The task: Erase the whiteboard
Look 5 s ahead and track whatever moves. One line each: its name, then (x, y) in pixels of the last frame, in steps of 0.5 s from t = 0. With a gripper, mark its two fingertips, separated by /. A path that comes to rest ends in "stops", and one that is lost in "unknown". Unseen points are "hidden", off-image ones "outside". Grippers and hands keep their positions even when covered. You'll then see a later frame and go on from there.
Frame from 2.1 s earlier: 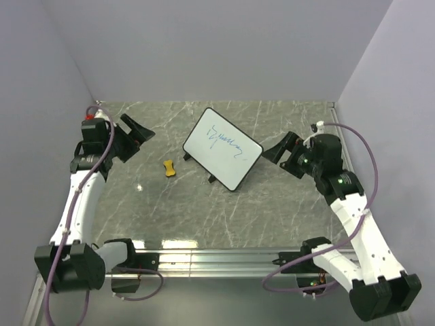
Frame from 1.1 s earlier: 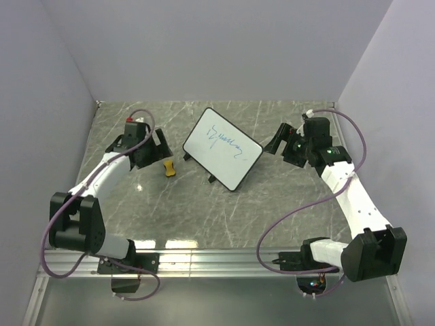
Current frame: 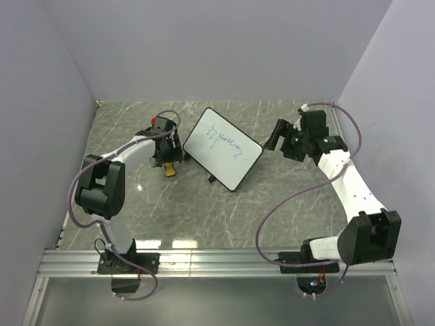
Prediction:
yellow eraser: (169, 168) (169, 168) (169, 168) (186, 152) (220, 154) (228, 157) (237, 161) (238, 161) (226, 153) (217, 147) (226, 152)
robot's left gripper: (162, 165)/(180, 161) (165, 171)/(176, 168) (168, 168)/(172, 167) (184, 153)/(188, 152) (220, 154)/(224, 155) (226, 155)/(230, 156) (238, 161)/(242, 162) (239, 162)/(242, 164) (222, 148)/(226, 148) (220, 145)/(224, 146) (230, 150)/(234, 151)
robot's right gripper: (265, 147)/(284, 155) (265, 136)/(283, 144) (251, 127)/(266, 134) (245, 126)/(258, 134) (238, 130)/(250, 136) (241, 141)/(248, 145) (242, 150)/(246, 152) (242, 150)/(244, 150) (241, 150)/(243, 150) (239, 149)/(240, 150) (235, 147)/(236, 148)

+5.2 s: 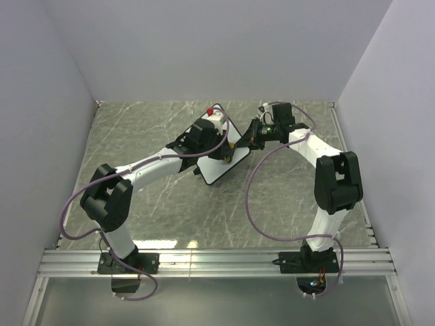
yellow eraser: (230, 153) (218, 155) (232, 159) (221, 152) (203, 138) (213, 130) (215, 123) (216, 120) (217, 121) (210, 122) (167, 129)
robot's left gripper: (228, 152)/(232, 152) (218, 154)/(221, 154) (232, 159)/(235, 159) (213, 153)/(216, 153) (201, 137)/(204, 137) (216, 130)/(219, 130) (223, 127)/(227, 127) (200, 123)/(203, 122) (219, 120)/(223, 120) (211, 120)/(215, 119) (166, 127)/(170, 126)
robot's right gripper: (234, 145)/(235, 146) (233, 144)/(234, 144) (235, 144)/(235, 144) (235, 146)/(236, 146) (236, 149)/(237, 150) (235, 153)/(236, 153) (234, 156)/(234, 156) (231, 157)/(231, 157) (230, 158)/(231, 159) (228, 160)/(229, 160) (219, 154)/(229, 158)

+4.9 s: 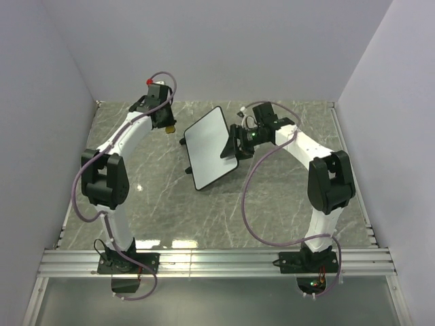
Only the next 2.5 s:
yellow eraser: (169, 125) (158, 152) (158, 165) (158, 165) hidden hidden
robot's left gripper: (168, 124)/(172, 123) (155, 154)/(159, 153) (149, 167)/(164, 162) (155, 164)/(175, 156) (170, 177)/(191, 169) (173, 164)/(198, 157)
robot's right gripper: (221, 157)/(230, 160) (218, 133)/(231, 137) (239, 141)/(254, 145) (262, 150)/(280, 153) (269, 171)/(286, 174) (280, 177)/(299, 182)

